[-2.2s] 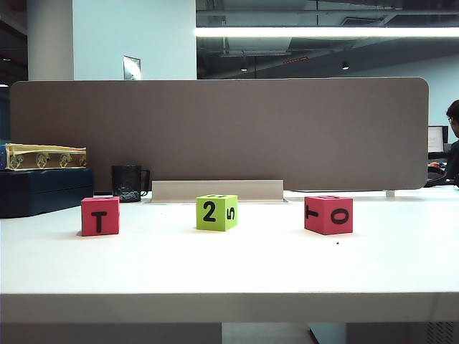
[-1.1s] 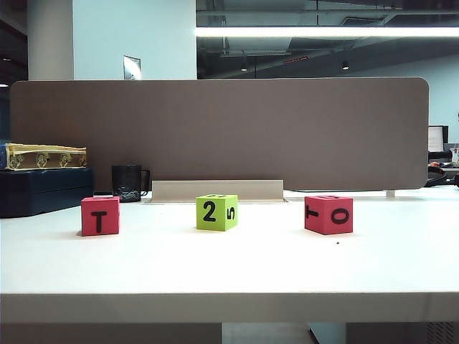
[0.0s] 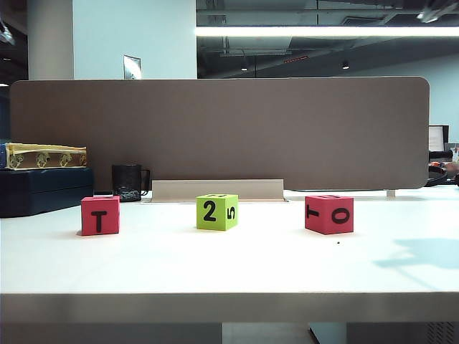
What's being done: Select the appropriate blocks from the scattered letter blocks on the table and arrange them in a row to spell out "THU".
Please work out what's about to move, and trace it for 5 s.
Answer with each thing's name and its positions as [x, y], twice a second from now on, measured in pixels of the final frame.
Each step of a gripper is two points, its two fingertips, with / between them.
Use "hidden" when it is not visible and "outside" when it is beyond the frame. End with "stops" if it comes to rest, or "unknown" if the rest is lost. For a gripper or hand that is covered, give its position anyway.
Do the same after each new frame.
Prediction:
robot's left gripper: [11, 44]/[13, 43] [68, 50]/[70, 49] [102, 143]/[103, 142] [100, 161]/[102, 161] [108, 193]/[110, 193] [106, 197]/[108, 197] [109, 200]/[111, 200] [111, 172]/[112, 172] [99, 179]/[100, 179] [98, 196]/[100, 196] [104, 195]/[106, 195]
robot's right gripper: [428, 21]/[430, 21] outside [284, 70]/[285, 71] [257, 82]/[259, 83] [262, 87]/[263, 88] [264, 89]/[265, 90] [265, 91]/[267, 92] [270, 95]/[272, 95] stops

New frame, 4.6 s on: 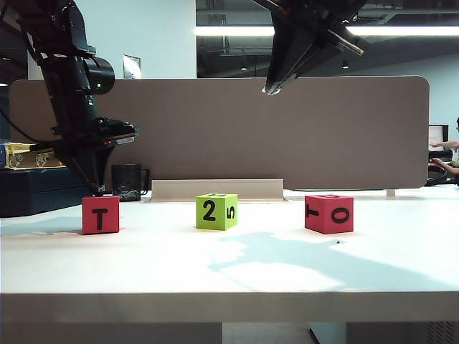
robot's left gripper: [100, 196]/[101, 196] [106, 195]/[108, 195] [107, 206]/[109, 207] [110, 190]/[112, 190] [91, 175]/[121, 173] [95, 183]/[130, 182] [91, 183]/[126, 183] [135, 184]/[168, 178] [152, 181]/[183, 182] [98, 183]/[134, 184] [86, 189]/[130, 188]
robot's right gripper: [270, 94]/[271, 95] [270, 95]/[271, 95] [270, 95]/[272, 95] [271, 96]/[272, 96] [277, 98]/[290, 101] [273, 100]/[294, 106] [278, 145]/[288, 146] [332, 141]/[335, 142] [334, 151]/[346, 151] [328, 153]/[339, 154] [312, 152]/[323, 154]

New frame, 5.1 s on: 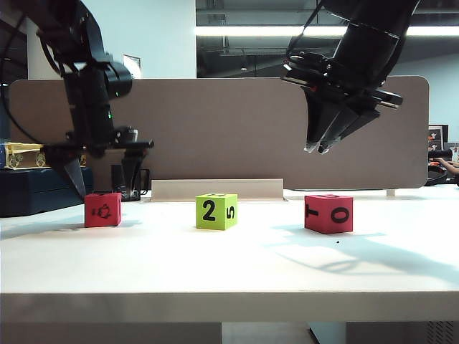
red block with T and fish picture: [103, 210] [106, 210] [106, 210] [109, 210] [129, 210] [158, 211] [171, 211] stops
robot's left gripper: [84, 197]/[131, 196] [89, 202]/[126, 201] [89, 201]/[126, 201] [87, 217]/[123, 216] [108, 217]/[138, 216] [144, 219]/[173, 217] [157, 218]/[188, 215] [150, 217]/[197, 214] [132, 173]/[176, 178] [118, 156]/[163, 161] [116, 157]/[161, 162]
robot's right gripper: [310, 152]/[322, 154] [309, 152]/[320, 155] [309, 152]/[320, 155] [309, 153]/[321, 155] [310, 153]/[321, 156] [309, 153]/[321, 156] [312, 156]/[324, 158] [312, 156]/[324, 158] [316, 148]/[330, 149] [310, 182]/[352, 181] [310, 205]/[355, 204]

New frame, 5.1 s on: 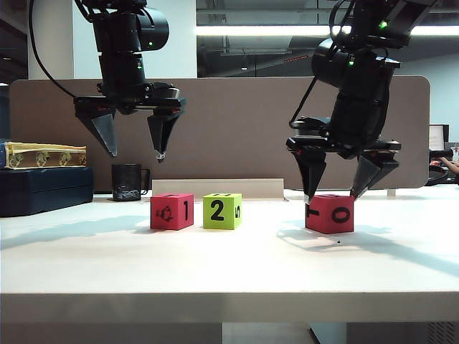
red block with T and fish picture: [171, 211] [171, 211] [171, 211] [171, 211] [171, 211] [171, 211] [171, 211] [171, 211] [183, 213] [188, 213] [182, 212]
red block with T and O: [329, 214] [328, 214] [303, 211] [281, 210] [278, 214] [275, 214] [274, 214] [263, 214] [259, 214] [259, 214] [247, 214]
robot's left gripper: [116, 157]/[161, 162] [116, 157]/[161, 162] [117, 157]/[162, 161] [117, 157]/[162, 161] [119, 156]/[164, 160] [118, 153]/[140, 156] [134, 191]/[137, 192] [151, 198]/[152, 198] [167, 210]/[169, 210] [178, 212]/[180, 211] [164, 211]/[166, 211]
robot's right gripper: [309, 204]/[354, 204] [320, 211]/[355, 211] [303, 208]/[329, 211] [266, 210]/[308, 216] [241, 173]/[284, 185] [294, 175]/[299, 175] [304, 195]/[306, 195] [289, 205]/[290, 205] [276, 204]/[278, 204] [273, 205]/[275, 206] [272, 206]/[274, 206]

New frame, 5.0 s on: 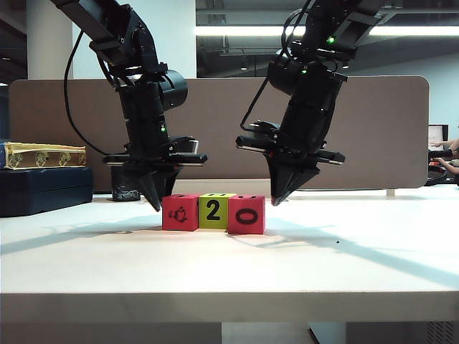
robot's left gripper: [161, 210]/[166, 211] [158, 179]/[167, 180] [168, 156]/[181, 155] [202, 160]/[203, 160] [225, 170]/[227, 169] [223, 193]/[225, 193] [221, 195]/[222, 195] [220, 198]/[221, 197] [221, 191]/[233, 188] [179, 172]/[189, 171] [150, 185]/[151, 185]
robot's right gripper: [274, 206]/[276, 207] [260, 179]/[262, 179] [246, 166]/[247, 166] [252, 169]/[253, 169] [268, 139]/[269, 139] [272, 142]/[273, 142] [269, 139]/[271, 140] [269, 139]/[271, 139] [270, 139]/[271, 139] [278, 159]/[279, 159] [282, 187]/[284, 187]

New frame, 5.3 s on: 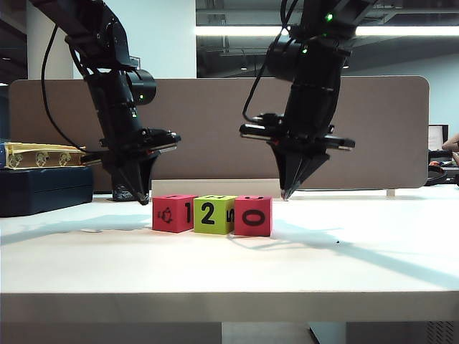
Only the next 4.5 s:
red block with T and fish picture: [174, 214] [182, 214] [194, 214] [206, 216] [211, 217] stops
green block with 2 and 5: [214, 215] [218, 215] [228, 214] [241, 215] [247, 216] stops
red block with T and O: [253, 216] [254, 216] [262, 216] [276, 216] [283, 216] stops
robot's left gripper: [146, 203]/[148, 203] [173, 207]/[174, 207] [187, 210]/[189, 210] [192, 214]/[194, 213] [182, 217]/[190, 216] [167, 207]/[179, 208] [175, 135]/[176, 135] [199, 100]/[201, 99] outside outside
robot's right gripper: [286, 198]/[287, 199] [273, 205]/[275, 205] [281, 205]/[283, 206] [301, 209]/[303, 209] [312, 208]/[314, 208] [311, 181]/[312, 181] [315, 124]/[317, 124] [313, 90]/[314, 91] [372, 3]/[374, 3] outside

